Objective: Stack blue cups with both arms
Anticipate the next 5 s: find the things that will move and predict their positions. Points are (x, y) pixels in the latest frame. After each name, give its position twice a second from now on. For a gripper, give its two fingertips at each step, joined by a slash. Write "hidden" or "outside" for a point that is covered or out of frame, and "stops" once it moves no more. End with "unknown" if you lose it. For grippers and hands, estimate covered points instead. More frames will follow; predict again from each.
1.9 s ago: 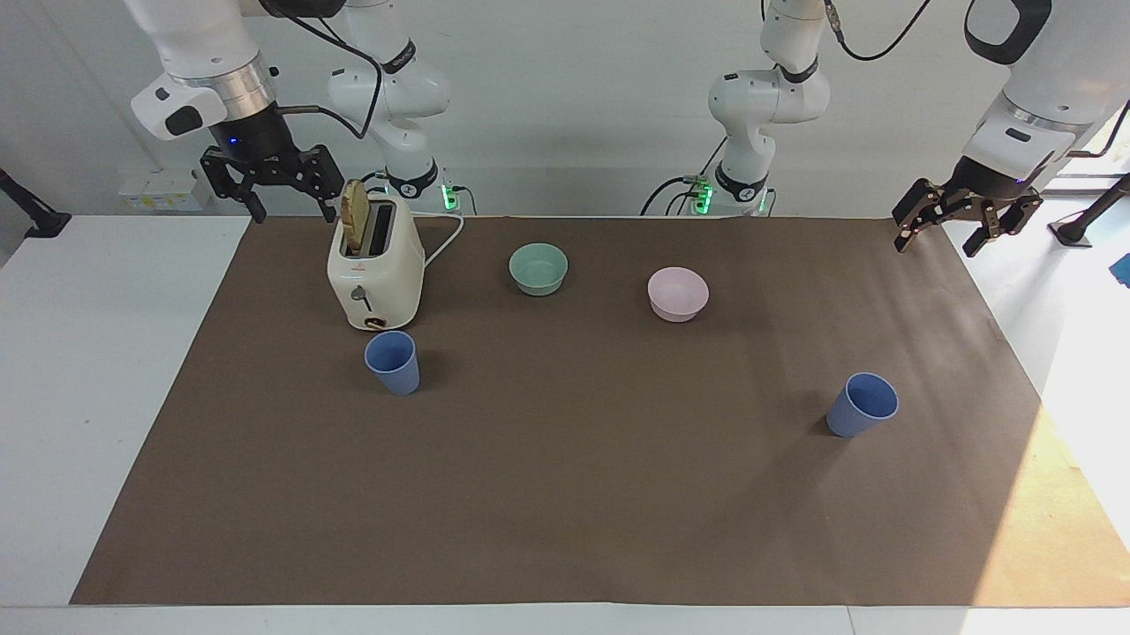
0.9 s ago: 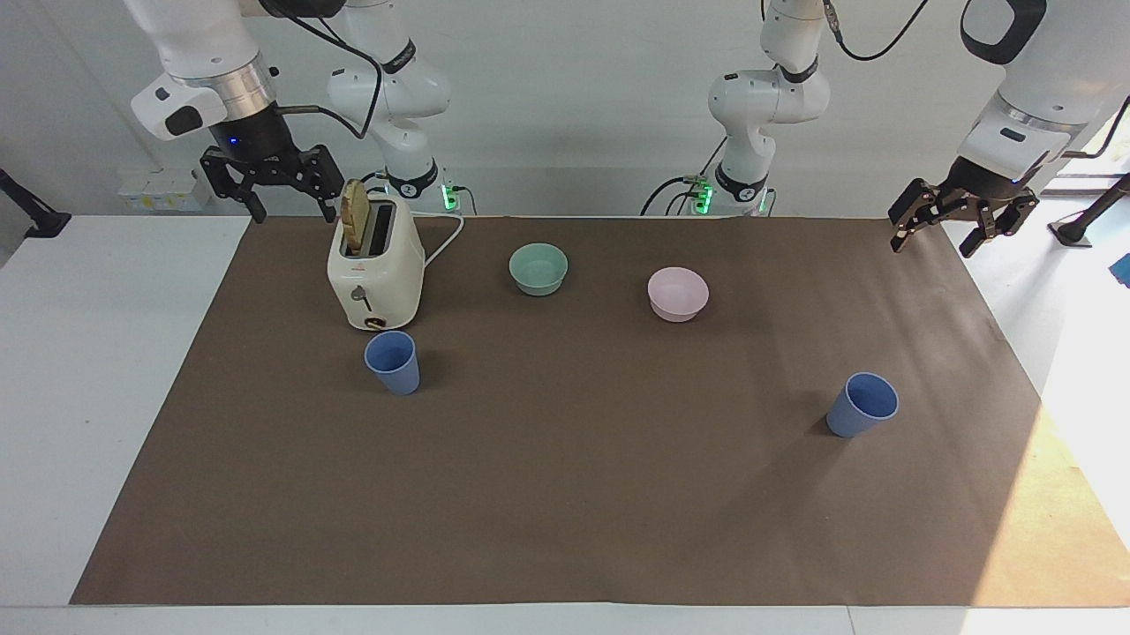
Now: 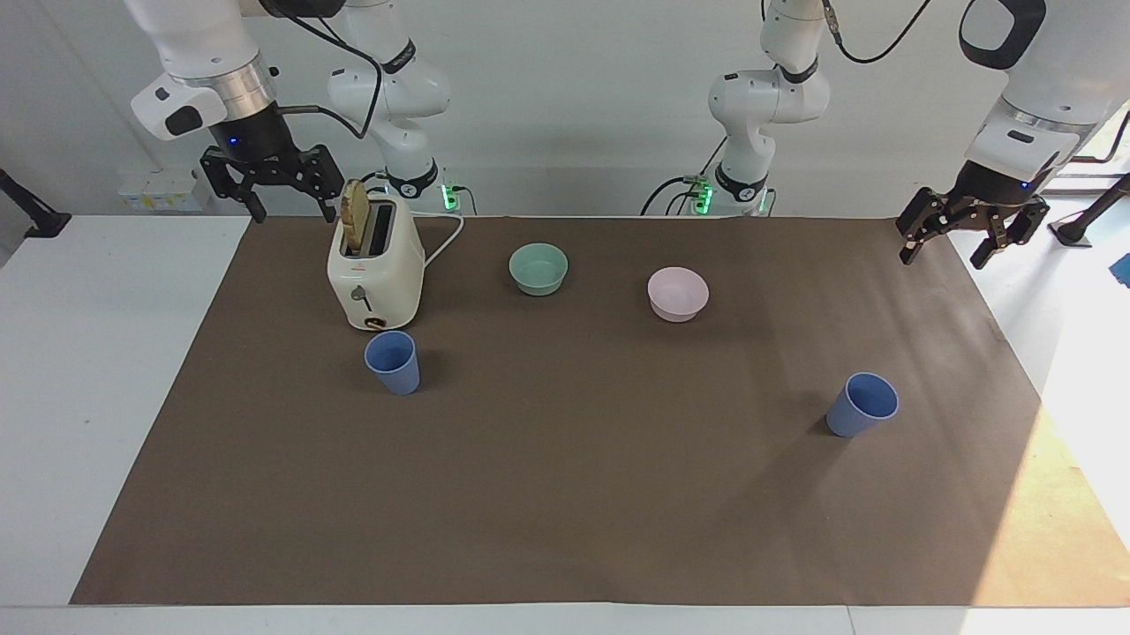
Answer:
blue cup: (862, 404) (862, 404) (862, 404) (862, 404) (862, 404) (862, 406) (836, 398) (747, 383) (656, 363) (617, 358) (618, 358)
robot's left gripper: (910, 259)/(976, 263) (911, 286)/(976, 289) (924, 319)/(988, 322) (903, 371)/(960, 373) (881, 398)/(928, 399) (884, 409)/(902, 409) (873, 400)/(876, 400) (770, 385)/(773, 385) (675, 366)/(677, 367) (632, 356)/(641, 357) (643, 361)/(692, 366)
robot's right gripper: (264, 219)/(329, 218) (264, 219)/(329, 218) (264, 219)/(329, 218) (264, 219)/(329, 218) (264, 219)/(329, 218) (263, 219)/(328, 218) (252, 219)/(317, 220) (252, 219)/(317, 220) (253, 219)/(318, 220) (262, 225)/(325, 225) (282, 261)/(341, 261)

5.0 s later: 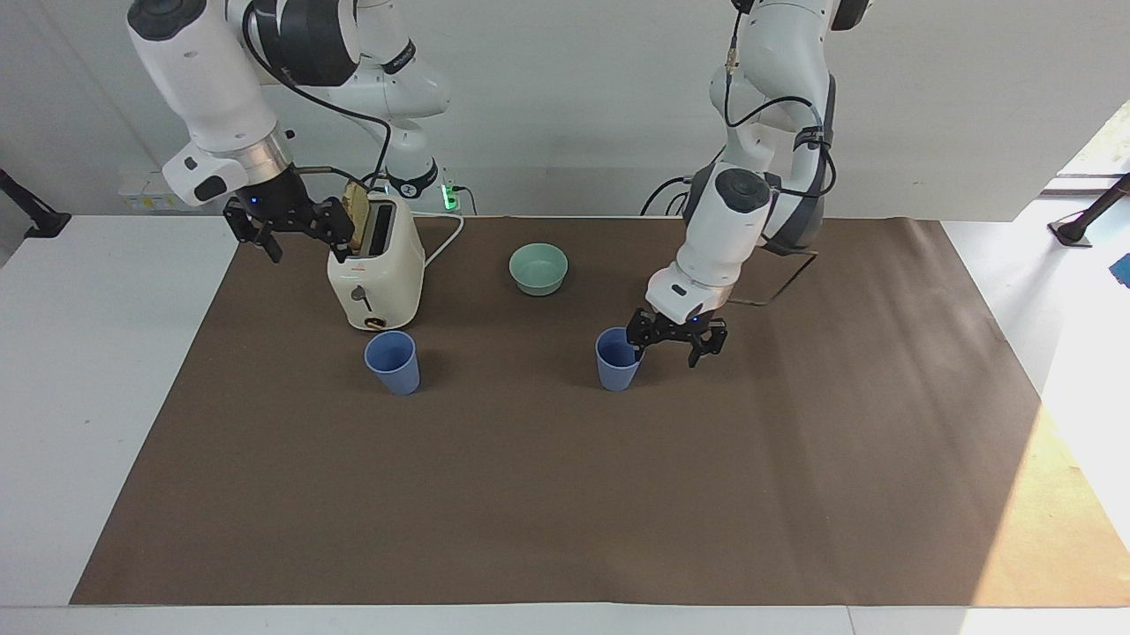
blue cup: (392, 362) (392, 362) (392, 362) (394, 363) (400, 352) (475, 335) (573, 318) (625, 323) (625, 326) (629, 330) (620, 339)
robot's left gripper: (641, 360)/(688, 365) (741, 345)/(794, 353) (837, 311)/(896, 317) (883, 280)/(944, 285) (885, 279)/(946, 283) (884, 278)/(945, 282) (881, 273)/(941, 277) (883, 263)/(944, 265) stops
robot's right gripper: (280, 258)/(340, 258) (327, 338)/(380, 338) (351, 364)/(395, 363) (371, 366)/(375, 366) (374, 357)/(377, 357) (435, 329)/(438, 328) (547, 316)/(550, 316) (599, 321)/(601, 320) (599, 324)/(602, 324) (604, 326)/(606, 326) (593, 331)/(600, 330)

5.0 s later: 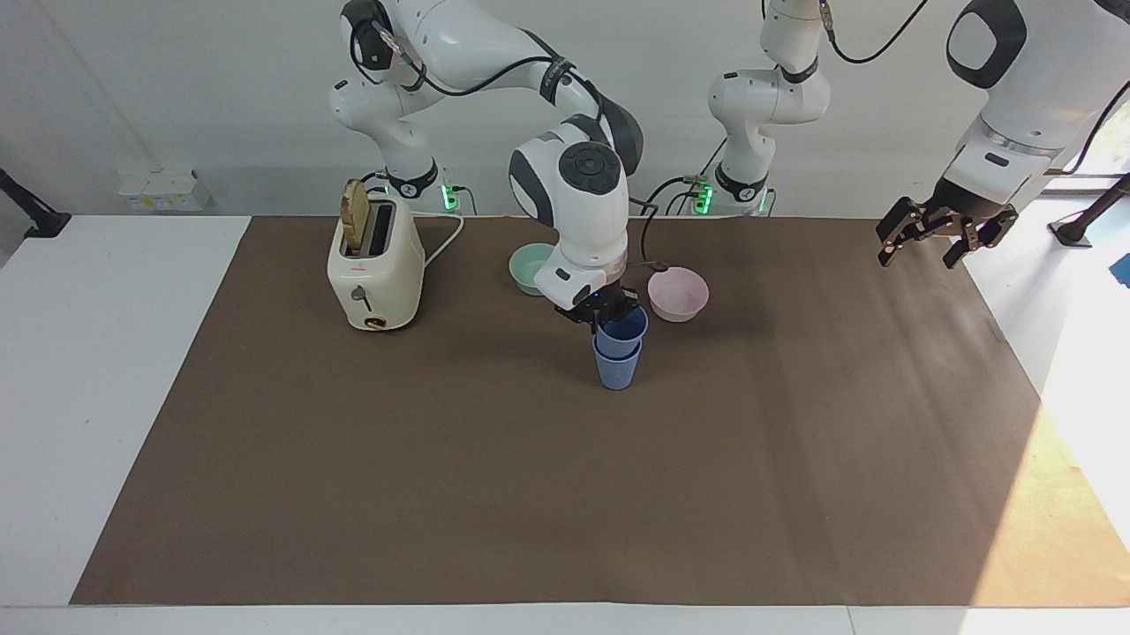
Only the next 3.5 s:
robot's right gripper: (594, 331)/(600, 330) (566, 331)/(612, 329) (416, 285)/(478, 278) (317, 249)/(383, 244) (264, 238)/(331, 237) (258, 243)/(321, 245) (260, 251)/(323, 252) unknown

